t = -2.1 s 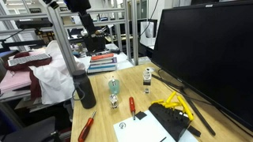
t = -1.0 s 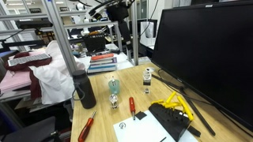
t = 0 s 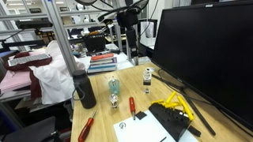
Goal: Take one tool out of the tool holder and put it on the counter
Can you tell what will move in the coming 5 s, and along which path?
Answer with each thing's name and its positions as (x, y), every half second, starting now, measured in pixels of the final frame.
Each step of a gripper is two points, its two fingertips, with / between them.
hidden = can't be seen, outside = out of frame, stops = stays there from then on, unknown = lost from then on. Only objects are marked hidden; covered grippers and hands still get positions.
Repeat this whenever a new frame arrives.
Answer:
gripper: (136, 56)/(136, 50) (149, 75)/(154, 67) (153, 76)/(160, 68) (150, 83)/(156, 75) (155, 86)/(158, 77) (152, 88)/(154, 79) (152, 95)/(151, 84) (157, 95)/(155, 84) (157, 99)/(155, 88) (161, 98)/(156, 87) (162, 98)/(157, 87)

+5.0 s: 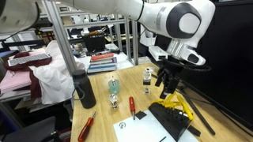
yellow T-handle hex key: (170, 101) (170, 101) (170, 101) (170, 101) (170, 101) (170, 99) (169, 99) (171, 92) (169, 86) (166, 82) (154, 88)
black tool holder: (170, 120) (170, 120) (170, 120) (170, 120) (170, 120) (170, 120) (170, 120) (172, 117) stops
large yellow T-handle hex key: (185, 109) (185, 109) (185, 109) (185, 109) (185, 109) (185, 109) (185, 109) (183, 105) (182, 104) stops
medium yellow T-handle hex key: (173, 106) (173, 106) (173, 106) (173, 106) (173, 106) (173, 105) (173, 105) (173, 101) (173, 99) stops
gripper: (162, 98)/(157, 87) (165, 105)/(157, 92) (166, 104)/(157, 90) (170, 103)/(160, 90) (169, 104)/(161, 93) (167, 101)/(163, 96) (166, 100)/(164, 98) (167, 95)/(165, 93) (170, 86)/(168, 84) (163, 83)/(161, 81) (156, 81)/(154, 79)

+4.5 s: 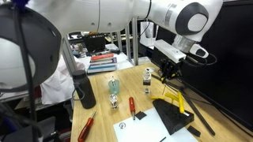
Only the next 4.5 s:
yellow T-handle hex key: (166, 81) (155, 88) (144, 95) (130, 103) (117, 112) (104, 120) (108, 123) (111, 124) (112, 127) (115, 138)
gripper: (164, 83)/(162, 81) (157, 81)/(155, 79) (143, 95)/(141, 92) (119, 116)/(118, 112) (104, 126)/(103, 122) (103, 121)/(102, 118) (106, 124)/(105, 121) (108, 124)/(107, 121) (107, 122)/(106, 119) (109, 121)/(108, 113)

